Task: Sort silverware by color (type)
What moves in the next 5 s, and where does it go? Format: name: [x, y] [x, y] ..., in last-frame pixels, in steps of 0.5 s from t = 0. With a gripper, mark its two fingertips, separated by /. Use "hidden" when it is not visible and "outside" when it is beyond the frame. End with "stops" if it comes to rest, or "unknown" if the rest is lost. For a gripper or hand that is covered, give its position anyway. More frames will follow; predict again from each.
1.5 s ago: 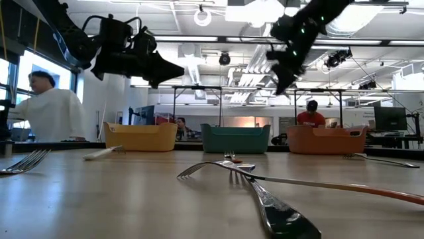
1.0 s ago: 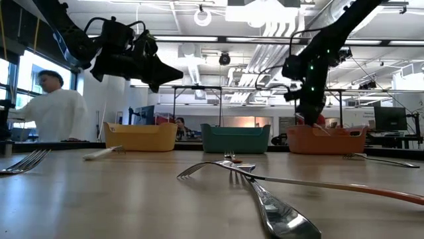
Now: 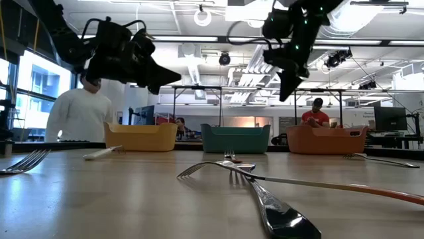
brown-handled fork: [305, 183] [305, 183] [305, 183] [305, 183] [305, 183] [306, 178] [280, 138] [247, 88] [241, 120] hidden hidden
robot's left gripper: [180, 77]/[180, 77] [176, 77]/[176, 77] [177, 77]/[177, 77] [175, 81]/[175, 81] [175, 84]/[175, 84] [175, 84]/[175, 84] [174, 86]/[174, 86] stops
robot's right gripper: [280, 101]/[281, 101] [259, 75]/[259, 75] [281, 100]/[283, 106] [283, 135]/[284, 145] [287, 182]/[286, 182] [299, 187]/[299, 186] [274, 123]/[274, 123] [238, 93]/[238, 93] [238, 127]/[238, 127] [240, 136]/[240, 136] [243, 116]/[243, 116]

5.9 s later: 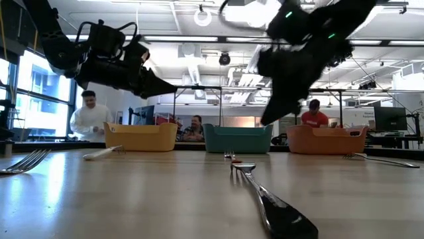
silver fork: hidden hidden hidden hidden hidden [322, 75] [277, 53] [232, 32] [208, 21] [205, 24] [190, 51]
robot's left gripper: [177, 89]/[177, 89] [176, 93]/[176, 93] [172, 104]/[172, 104] [171, 105]/[171, 105] [171, 105]/[171, 105] [176, 97]/[176, 97] [201, 49]/[199, 43] [209, 32]/[208, 21] [209, 20]/[208, 8] [209, 16]/[209, 15] [204, 42]/[204, 42]
robot's right gripper: [264, 123]/[264, 123] [412, 135]/[412, 135] outside outside outside [324, 82]/[324, 82] [236, 35]/[236, 35] [213, 12]/[213, 12] [200, 7]/[200, 7] [199, 4]/[199, 4] [210, 11]/[213, 14]

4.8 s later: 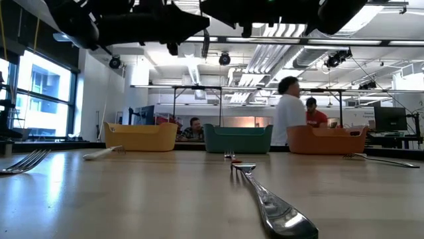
silver fork: [205, 29] [167, 85] hidden hidden hidden hidden hidden hidden hidden hidden hidden
brown-handled fork: [233, 159] [233, 159] [233, 159] [233, 159] [233, 159] [233, 159] [239, 159] [252, 146] [252, 152] [252, 154] [256, 154]
robot's left gripper: [208, 23]/[208, 23] [173, 86]/[173, 86] [144, 127]/[144, 127] [143, 126]/[144, 127] [159, 108]/[159, 108] [160, 93]/[160, 92] [158, 95]/[158, 95] [152, 105]/[152, 105] [148, 109]/[148, 109] [149, 108]/[149, 108] [150, 104]/[151, 104]
robot's right gripper: [200, 6]/[201, 8] [235, 37]/[236, 37] [238, 38]/[239, 38] [241, 46]/[241, 46] [254, 76]/[254, 76] [233, 127]/[238, 129] [229, 163]/[235, 162] [245, 150]/[245, 150] [238, 103]/[238, 103] [234, 124]/[237, 125] [241, 158]/[244, 158]

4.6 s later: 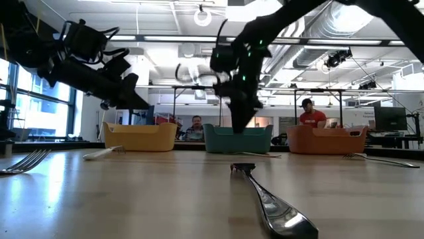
brown-handled fork: [252, 154] [258, 154] [255, 142] [238, 114] [240, 124] [241, 128] hidden hidden hidden hidden hidden
robot's left gripper: [149, 106]/[149, 106] [150, 104]/[151, 104] [150, 104]/[151, 104] [150, 104]/[151, 104] [150, 104]/[151, 104] [152, 105]/[152, 105] [151, 111]/[151, 111] [152, 111]/[152, 111] [152, 111]/[152, 111] [142, 128]/[145, 127] [118, 132]/[125, 131]
robot's right gripper: [236, 134]/[239, 135] [243, 160]/[245, 160] [248, 133]/[248, 133] [233, 97]/[233, 97] [239, 121]/[239, 121] [241, 127]/[241, 127] [237, 132]/[238, 132] [233, 116]/[233, 116] [218, 98]/[218, 98] [239, 78]/[240, 78] [238, 73]/[238, 73]

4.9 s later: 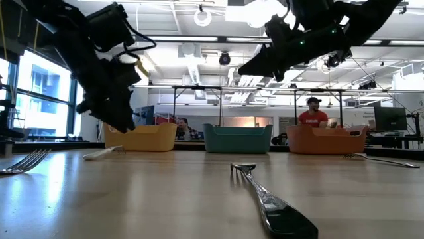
white-handled fork: [104, 153] [104, 153] [116, 153] [129, 153] [133, 153] [135, 154] [136, 154] [136, 154] [134, 154] [132, 154] [158, 124]
robot's left gripper: [126, 130]/[132, 128] [109, 145]/[116, 145] [123, 151]/[125, 151] [175, 113]/[175, 113] [143, 146]/[143, 147] [133, 161]/[133, 161] [156, 142]/[156, 142] [146, 139]/[143, 140] [147, 149]/[142, 150] [135, 159]/[135, 159] [151, 137]/[151, 137]
robot's right gripper: [238, 73]/[238, 73] [239, 75]/[239, 75] [241, 77]/[241, 77] [225, 105]/[225, 106] [216, 108]/[219, 113] [217, 112]/[221, 117] [217, 112]/[220, 117] [217, 111]/[220, 117] [218, 113]/[221, 118] [219, 115]/[222, 120] [221, 119]/[222, 124]

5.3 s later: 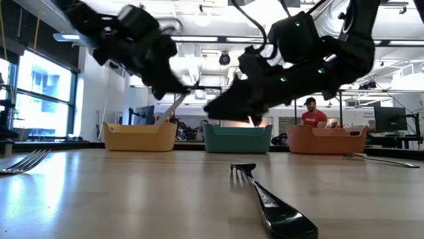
white-handled fork: [178, 102] [193, 62] [200, 69] [245, 84] [313, 109] hidden hidden hidden hidden hidden hidden
robot's left gripper: [187, 94]/[187, 94] [197, 50]/[197, 50] [196, 53]/[195, 50] [181, 72]/[179, 68] [176, 75]/[174, 70] [176, 74]/[174, 70] [176, 74]/[175, 69] [177, 76]/[176, 73] stops
robot's right gripper: [204, 110]/[208, 116] [177, 70]/[183, 77] [178, 80]/[179, 80] [246, 91]/[246, 91] [313, 116]/[313, 116] [332, 135]/[331, 134] [334, 139]/[333, 134] [314, 111]/[314, 111] [328, 124]/[330, 125] [361, 149]/[373, 149] [349, 153]/[360, 154]

